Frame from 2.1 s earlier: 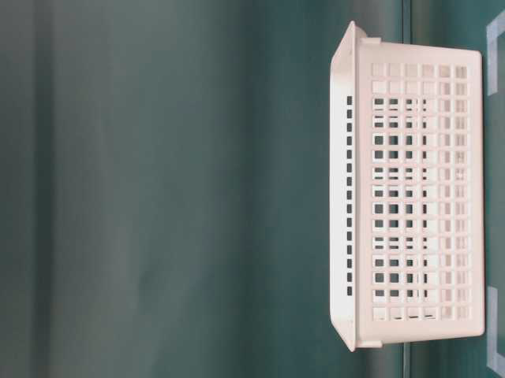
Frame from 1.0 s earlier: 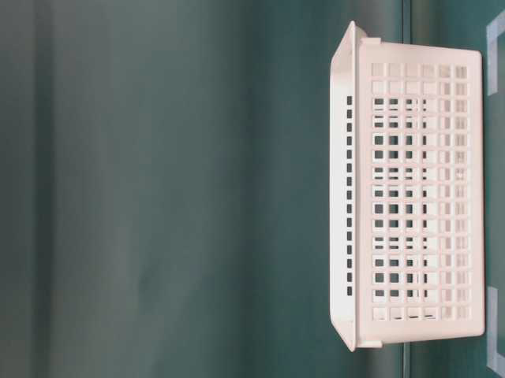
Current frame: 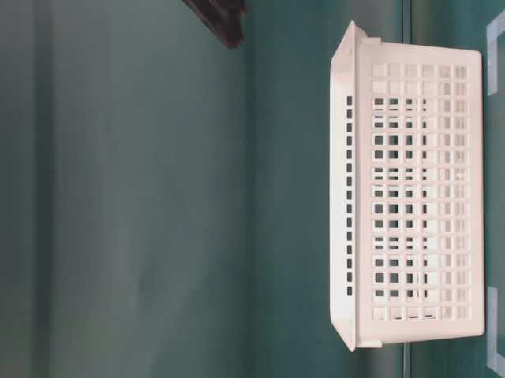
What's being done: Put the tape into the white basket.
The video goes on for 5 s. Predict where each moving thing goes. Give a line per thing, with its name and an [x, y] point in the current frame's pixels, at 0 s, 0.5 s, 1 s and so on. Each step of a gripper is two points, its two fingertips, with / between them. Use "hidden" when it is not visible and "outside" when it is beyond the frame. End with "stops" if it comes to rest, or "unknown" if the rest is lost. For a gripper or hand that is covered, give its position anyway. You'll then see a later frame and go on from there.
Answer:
black robot gripper: [243, 11]/[236, 45] [342, 96]/[323, 115] [402, 161]/[371, 170] [468, 205]/[425, 206] [503, 244]/[467, 241] outside outside outside outside outside outside

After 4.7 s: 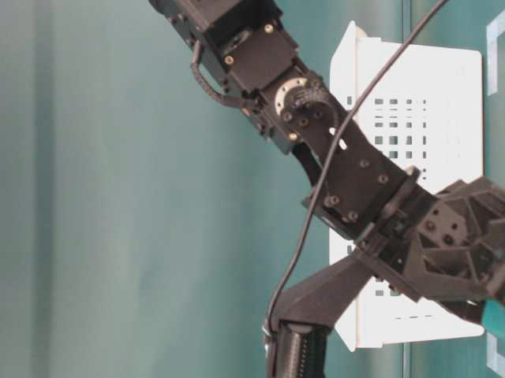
teal tape roll: hidden hidden hidden hidden [485, 359] [445, 335] [393, 297] [339, 249] [315, 210] [324, 190] [331, 186]
black robot gripper: outside outside outside outside [503, 370]/[496, 354] [467, 346]/[456, 332] [414, 308]/[405, 297] [352, 260]/[347, 252] [326, 221]/[323, 215] [334, 202]/[331, 196] [342, 197]/[339, 192]

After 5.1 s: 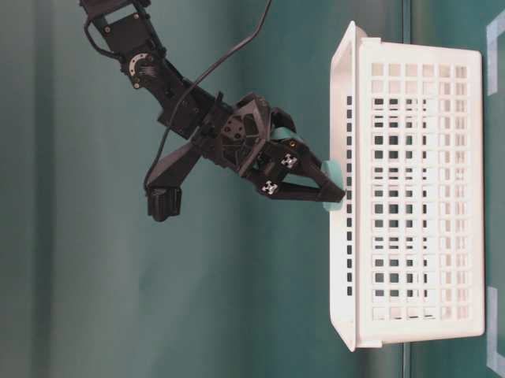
teal tape roll: [332, 186] [445, 174] stops
black robot gripper: [343, 197]/[340, 191] [340, 197]/[329, 175] [310, 218]/[298, 195] [322, 244]/[304, 218] [289, 189]/[276, 176] [262, 125]/[253, 129] [246, 50]/[240, 69] outside outside outside outside

